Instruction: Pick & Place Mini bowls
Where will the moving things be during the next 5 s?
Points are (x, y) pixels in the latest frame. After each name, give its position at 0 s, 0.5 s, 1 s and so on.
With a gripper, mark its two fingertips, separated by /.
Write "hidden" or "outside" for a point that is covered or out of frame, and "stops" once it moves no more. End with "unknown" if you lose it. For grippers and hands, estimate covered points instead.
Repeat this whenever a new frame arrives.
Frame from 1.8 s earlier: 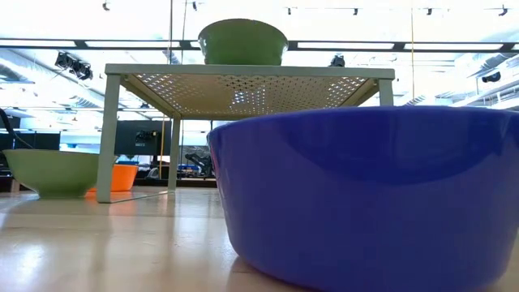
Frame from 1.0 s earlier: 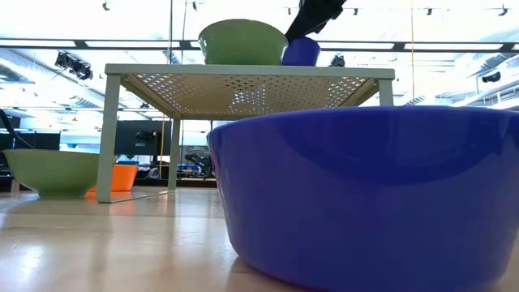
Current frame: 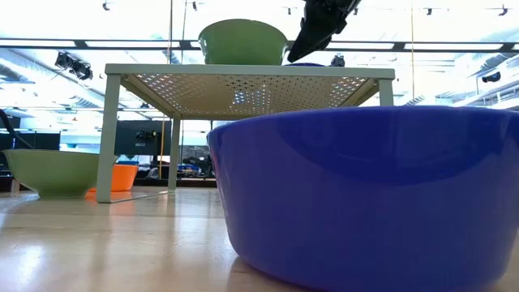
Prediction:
orange mini bowl: (112, 178) (112, 178) (112, 178) (112, 178) (112, 178) (112, 178) (112, 178) (107, 178) (105, 147) (134, 75) (175, 33)
robot's left gripper: outside outside outside (87, 79)/(87, 82) (101, 136)/(106, 142) (111, 156)/(118, 160) (104, 170)/(111, 174) (107, 171)/(110, 173) (108, 148)/(109, 148) (146, 50)/(146, 50) (170, 26)/(169, 26)
robot's right gripper: (293, 55)/(292, 57) (329, 53)/(331, 55) (364, 71)/(364, 71) outside outside outside outside outside stops

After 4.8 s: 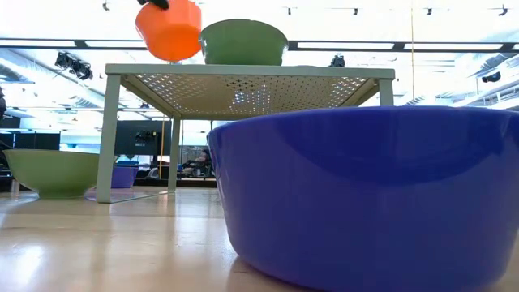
orange mini bowl: (169, 29) (184, 40) (196, 49) (198, 56) (200, 58) (200, 59) (201, 61) (204, 69) (206, 75) stops
robot's left gripper: (165, 9)/(165, 9) (178, 40)/(177, 40) (193, 36)/(192, 36) (195, 51)/(195, 51) (194, 50)/(193, 49) (198, 49)/(193, 47) (195, 44)/(192, 43) (197, 50)/(192, 49) (184, 44)/(178, 41) (121, 58)/(120, 57) (93, 35)/(91, 34)

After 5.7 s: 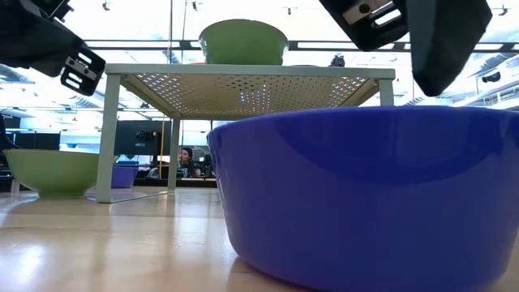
purple mini bowl: (370, 196) (370, 196) (337, 125) (296, 36) (275, 8) (290, 37) (303, 57) (306, 64) (306, 69) stops
robot's right gripper: outside/(420, 79) outside/(439, 119) (496, 138)/(456, 138) (511, 5)/(506, 7) outside (294, 28)/(294, 28) (306, 50)/(306, 50) (306, 50)/(305, 51) (304, 50)/(302, 53) (299, 33)/(298, 36) outside

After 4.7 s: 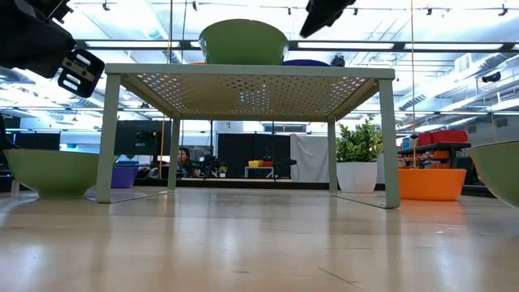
green ceramic bowl: (515, 174) (515, 174) (515, 174) (515, 174) (503, 162) (474, 134) (444, 105) (432, 128) (420, 151) (407, 174) (407, 174)
robot's right gripper: (305, 32)/(305, 32) outside outside outside outside outside outside outside (505, 130)/(440, 129) (494, 181)/(448, 172) (484, 164)/(440, 158)

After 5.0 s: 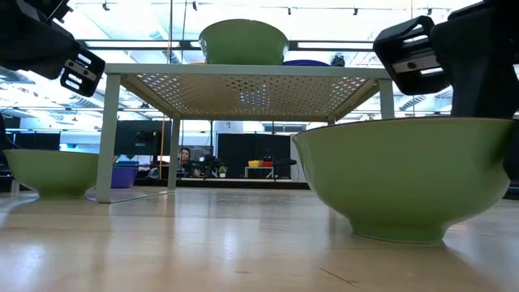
green ceramic bowl: (407, 174) (347, 42) (219, 0) (237, 11) (243, 28) (244, 37) (244, 39) stops
robot's left gripper: (73, 48)/(70, 46) (73, 48)/(70, 46) (73, 48)/(70, 46) (73, 49)/(70, 47) (73, 49)/(70, 47) (73, 49)/(70, 47) (73, 49)/(70, 47) (73, 49)/(70, 48) (73, 49)/(70, 48) (51, 34)/(49, 33) (54, 28)/(54, 28)
robot's right gripper: (484, 164)/(440, 158) (434, 1)/(429, 3) outside (245, 1)/(244, 1) (250, 15)/(249, 15) (249, 15)/(248, 17) (251, 0)/(248, 9) (265, 5)/(264, 6) outside outside outside

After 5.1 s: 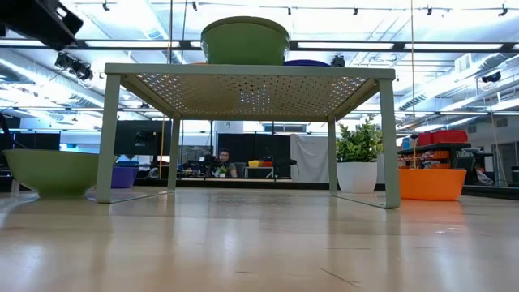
purple mini bowl: (118, 177) (118, 177) (118, 177) (118, 177) (118, 177) (118, 177) (118, 177) (130, 151) (147, 116) (163, 81) (200, 41)
robot's left gripper: (70, 44)/(70, 44) (93, 104)/(95, 106) (99, 130)/(109, 133) (119, 145)/(129, 147) (123, 164)/(132, 166) (122, 165)/(132, 168) (123, 168)/(132, 171) (128, 169)/(129, 170) (124, 156)/(124, 157) (151, 85)/(151, 85) (235, 4)/(235, 4)

